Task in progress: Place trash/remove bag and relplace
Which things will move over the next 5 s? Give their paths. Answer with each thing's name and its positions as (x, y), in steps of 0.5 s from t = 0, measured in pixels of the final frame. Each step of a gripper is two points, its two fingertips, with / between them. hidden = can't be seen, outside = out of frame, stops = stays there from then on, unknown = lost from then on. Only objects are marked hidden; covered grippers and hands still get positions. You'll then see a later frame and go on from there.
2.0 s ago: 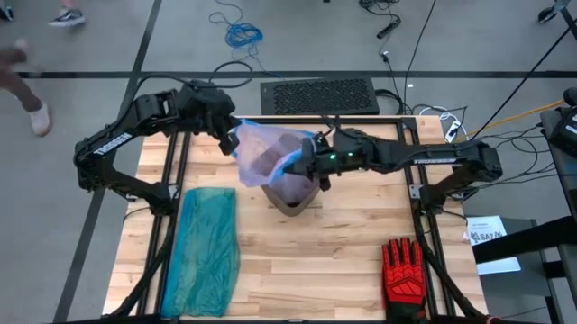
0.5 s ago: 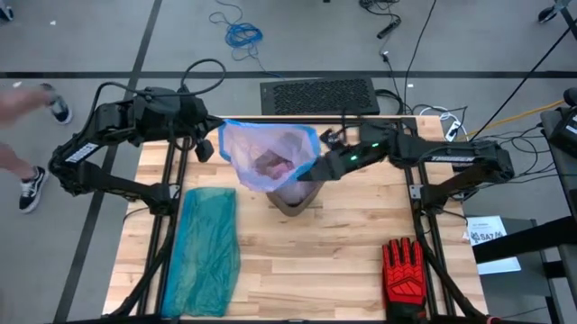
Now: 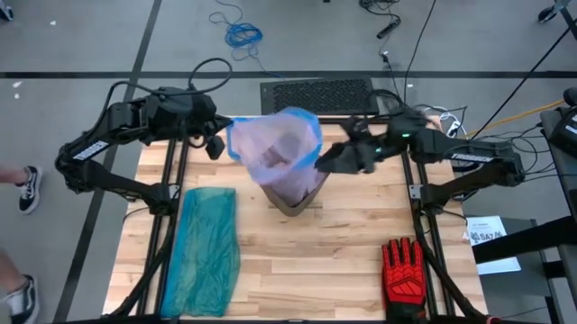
lavender trash bag with blue drawstring: (279, 153) (282, 165) (284, 166) (290, 168) (293, 169) (294, 169) (294, 169) (295, 169) (297, 169) (294, 168) (291, 165)
robot's left gripper: (232, 121)/(232, 121) (235, 119)/(235, 119) (239, 120)/(239, 120) (259, 124)/(259, 124) (263, 124)/(263, 124) (263, 124)/(263, 124) (263, 124)/(265, 130) (263, 120)/(267, 131) (275, 119)/(279, 130) (284, 128)/(284, 128) (284, 136)/(284, 136)
robot's right gripper: (318, 167)/(312, 165) (324, 177)/(325, 172) (315, 134)/(317, 123) (277, 120)/(280, 109) (269, 131)/(272, 120) (269, 128)/(270, 127) (271, 123)/(271, 123) (271, 113)/(271, 113) (267, 112)/(267, 112) (272, 103)/(272, 103) (276, 97)/(276, 97)

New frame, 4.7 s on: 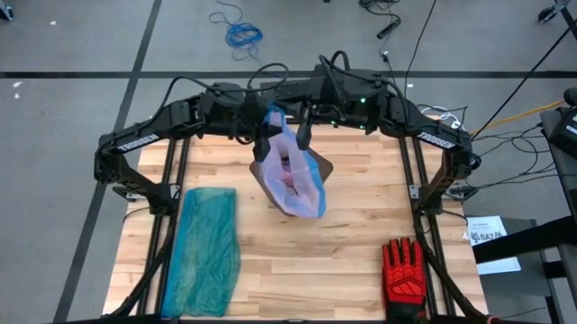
robot's left gripper: (284, 128)/(284, 129) (283, 139)/(283, 139) (282, 140)/(282, 140) (283, 132)/(284, 135) (274, 126)/(277, 135) (285, 120)/(288, 131) (293, 111)/(295, 122) (305, 114)/(307, 122) (305, 128)/(305, 128) (301, 133)/(301, 134) (293, 122)/(295, 131)
robot's right gripper: (275, 101)/(275, 101) (278, 95)/(278, 95) (283, 91)/(283, 91) (284, 91)/(284, 91) (284, 89)/(284, 89) (284, 84)/(284, 84) (283, 80)/(283, 80) (283, 77)/(283, 77) (283, 74)/(283, 74) (284, 72)/(284, 72) (287, 70)/(289, 66)

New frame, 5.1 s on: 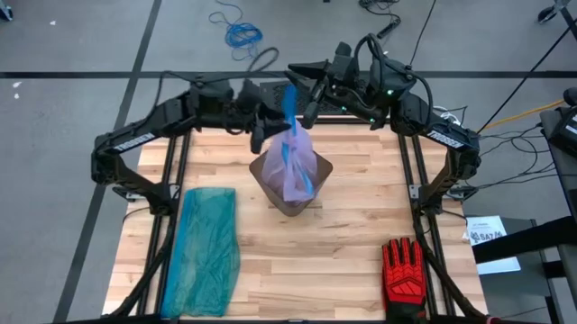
robot's left gripper: (288, 115)/(291, 126) (270, 104)/(273, 114) (237, 89)/(242, 98) (215, 93)/(220, 101) (209, 103)/(213, 111) stops
robot's right gripper: (287, 70)/(289, 66) (286, 73)/(290, 66) (311, 161)/(311, 154) (316, 207)/(317, 201) (285, 218)/(288, 214) (302, 199)/(307, 196) (298, 198)/(306, 192) (293, 196)/(300, 190) (284, 190)/(284, 190) (297, 200)/(300, 198) (297, 207)/(305, 201)

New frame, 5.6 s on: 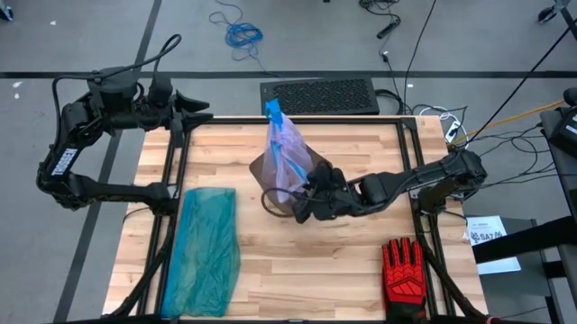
robot's left gripper: (210, 106)/(214, 115) (209, 106)/(213, 115) (209, 107)/(212, 117) (207, 106)/(211, 116) (206, 109)/(210, 119) (206, 109)/(210, 119) (205, 106)/(210, 117) (200, 98)/(207, 109) (198, 102)/(205, 113) (194, 105)/(200, 116) (193, 106)/(199, 117)
robot's right gripper: (293, 192)/(301, 185) (280, 194)/(280, 194) (286, 174)/(286, 174) (270, 152)/(270, 152) (284, 146)/(284, 146) (288, 151)/(291, 147) (297, 174)/(295, 161) (284, 203)/(278, 195) (270, 195)/(266, 190) (277, 195)/(274, 192) (278, 190)/(275, 186)

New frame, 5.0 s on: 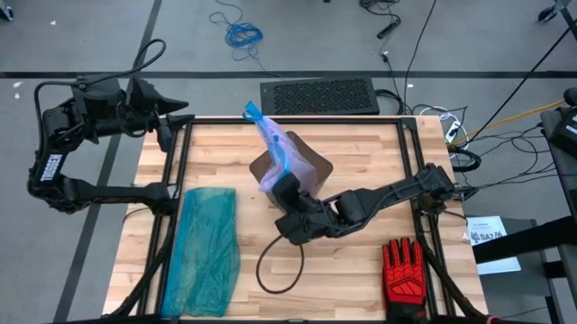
robot's left gripper: (193, 106)/(199, 117) (193, 106)/(199, 117) (196, 106)/(202, 117) (197, 108)/(203, 117) (195, 117)/(199, 123) (194, 129)/(194, 129) (178, 123)/(178, 123) (178, 126)/(178, 126) (181, 139)/(181, 139) (200, 121)/(200, 121) (247, 143)/(247, 143)
robot's right gripper: (278, 190)/(275, 186) (270, 188)/(270, 188) (268, 163)/(268, 163) (279, 206)/(279, 206) (288, 190)/(289, 189) (273, 148)/(273, 148) (295, 171)/(299, 160) (265, 194)/(271, 176) (260, 182)/(261, 181) (272, 137)/(272, 137) (271, 133)/(271, 133)

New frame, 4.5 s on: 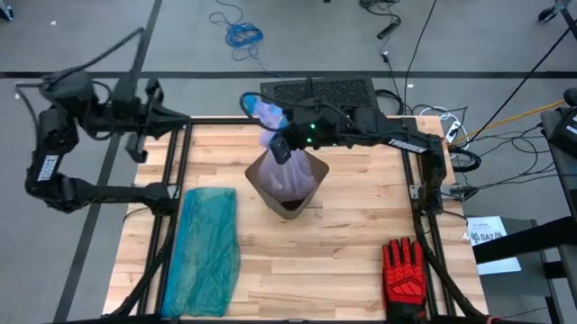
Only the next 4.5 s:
robot's left gripper: (200, 121)/(200, 121) (247, 143)/(247, 143) (260, 132)/(263, 141) (272, 126)/(276, 138) (265, 127)/(265, 127) (259, 130)/(259, 130) (261, 131)/(261, 131) (249, 121)/(250, 121) stops
robot's right gripper: (272, 137)/(272, 137) (271, 133)/(271, 133) (273, 132)/(273, 132) (274, 137)/(274, 137) (276, 141)/(276, 141) (278, 153)/(280, 148) (261, 154)/(274, 140) (264, 144)/(264, 144) (265, 148)/(265, 148) (265, 151)/(265, 151)

